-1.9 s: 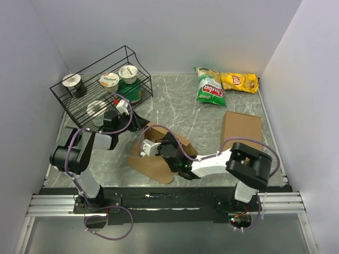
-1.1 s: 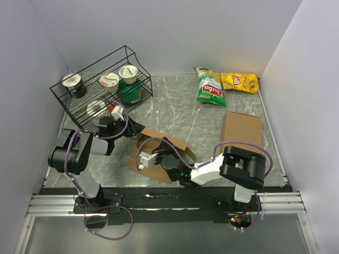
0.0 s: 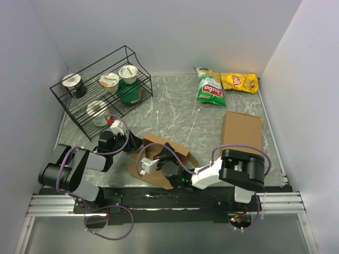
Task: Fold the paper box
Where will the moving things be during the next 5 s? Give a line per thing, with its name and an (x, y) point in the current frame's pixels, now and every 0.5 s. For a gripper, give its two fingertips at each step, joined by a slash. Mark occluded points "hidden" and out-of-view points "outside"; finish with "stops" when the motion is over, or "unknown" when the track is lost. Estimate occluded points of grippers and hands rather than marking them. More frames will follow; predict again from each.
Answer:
brown cardboard box blank: (163, 160) (165, 161) (165, 163) (165, 163) (164, 163) (164, 163) (167, 161) (166, 158) (163, 155) stops
robot's left gripper: (138, 141)/(145, 141) (139, 144)/(146, 145) (142, 147)/(150, 150) (143, 146)/(150, 150) (145, 145)/(151, 148) (147, 145)/(149, 145) (151, 143)/(152, 143) (148, 142)/(149, 143) (145, 142)/(146, 142) stops
robot's right gripper: (166, 143)/(166, 143) (168, 143)/(168, 143) (168, 144)/(168, 144) (167, 144)/(167, 144) (167, 144)/(167, 144) (168, 145)/(168, 145) (169, 146)/(173, 138) (176, 146)/(189, 134) (164, 130)/(177, 131) (160, 139)/(169, 147) (164, 132)/(171, 140)

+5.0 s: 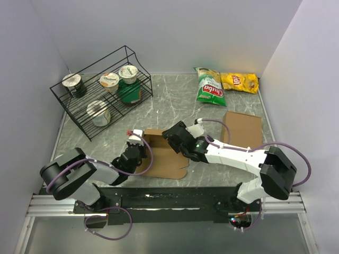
robot's left gripper: (145, 141)/(146, 141) (146, 141)/(146, 141) (145, 141)/(148, 141) (145, 141)/(152, 141) (142, 138)/(154, 141) (142, 131)/(152, 131) (143, 136)/(151, 135) (146, 135)/(150, 134) (141, 136)/(152, 135) (128, 128)/(142, 128) (126, 138)/(139, 137)
robot's right gripper: (164, 132)/(171, 141) (164, 130)/(168, 134) (164, 129)/(164, 129) (167, 131)/(167, 131) (168, 131)/(168, 131) (168, 131)/(168, 131) (168, 131)/(168, 131) (168, 131)/(168, 131) (169, 132)/(169, 132) stops

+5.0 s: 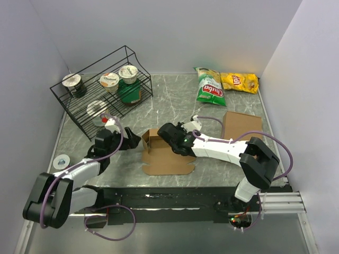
brown cardboard box blank: (168, 151) (169, 152) (169, 152) (169, 152) (168, 151) (167, 151) (169, 149) (166, 145) (167, 149) (167, 154) (165, 158)
robot's left gripper: (127, 139)/(140, 138) (135, 140)/(148, 141) (141, 141)/(154, 144) (145, 138)/(156, 141) (148, 136)/(153, 137) (147, 134)/(148, 134) (150, 134)/(151, 134) (147, 132)/(147, 132) (147, 133)/(147, 133) (150, 139)/(150, 139) (151, 142)/(152, 142)
robot's right gripper: (172, 132)/(172, 132) (172, 132)/(172, 132) (172, 132)/(172, 132) (172, 132)/(172, 132) (170, 132)/(170, 132) (169, 131)/(169, 131) (172, 130)/(172, 130) (177, 126)/(188, 130) (176, 120)/(192, 112) (171, 140)/(182, 128) (167, 142)/(174, 129)

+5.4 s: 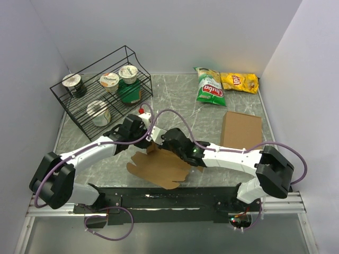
robot's left gripper: (151, 143)/(151, 143) (147, 142)/(151, 143) (148, 145)/(149, 145) (150, 141)/(152, 142) (152, 141)/(152, 141) (153, 142)/(153, 142) (153, 142)/(156, 142) (147, 142)/(160, 145) (145, 143)/(160, 146) (142, 142)/(157, 145) (148, 143)/(157, 145)
robot's right gripper: (167, 138)/(168, 135) (167, 138)/(167, 138) (166, 140)/(166, 140) (167, 142)/(167, 142) (169, 141)/(169, 141) (171, 144)/(171, 144) (173, 144)/(173, 144) (173, 144)/(173, 144) stops

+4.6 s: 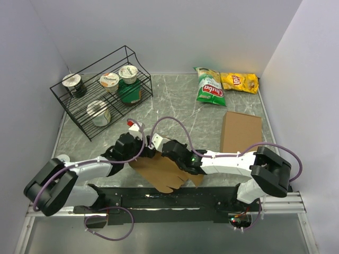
brown cardboard box blank: (166, 166) (167, 166) (168, 166) (169, 167) (171, 167) (171, 167) (174, 161) (175, 160) (175, 164) stops
robot's left gripper: (145, 144)/(158, 147) (150, 141)/(159, 144) (158, 142)/(160, 142) (158, 141)/(159, 142) (159, 140)/(160, 141) (159, 140)/(160, 140) (157, 140)/(158, 140) (157, 142)/(157, 142) (157, 144)/(157, 145) stops
robot's right gripper: (175, 143)/(175, 143) (176, 143)/(176, 143) (176, 143)/(176, 143) (177, 143)/(177, 143) (178, 143)/(178, 143) (179, 143)/(179, 143) (182, 153)/(189, 142) (190, 139)/(204, 131) (172, 123)/(180, 120) (159, 130)/(164, 128) (158, 136)/(160, 135)

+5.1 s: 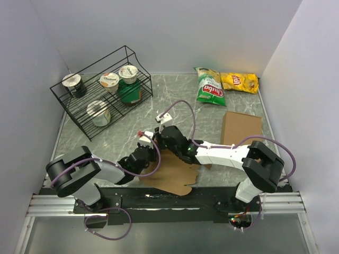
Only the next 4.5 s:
brown cardboard box blank: (174, 166) (173, 167) (173, 170) (174, 172) (176, 173) (176, 173) (176, 173) (176, 174) (177, 174) (181, 173)
robot's left gripper: (157, 146)/(158, 146) (150, 151)/(160, 154) (147, 146)/(162, 152) (143, 139)/(155, 141) (154, 143)/(163, 144) (158, 145)/(163, 145) (161, 145)/(163, 146) (163, 146)/(165, 146) (164, 145)/(166, 146) (161, 147)/(166, 148)
robot's right gripper: (156, 138)/(158, 137) (155, 139)/(157, 138) (159, 140)/(160, 139) (162, 145)/(171, 141) (171, 144)/(185, 137) (177, 149)/(190, 143) (176, 150)/(190, 143) (174, 153)/(186, 145) (174, 153)/(185, 146) (175, 153)/(184, 147)

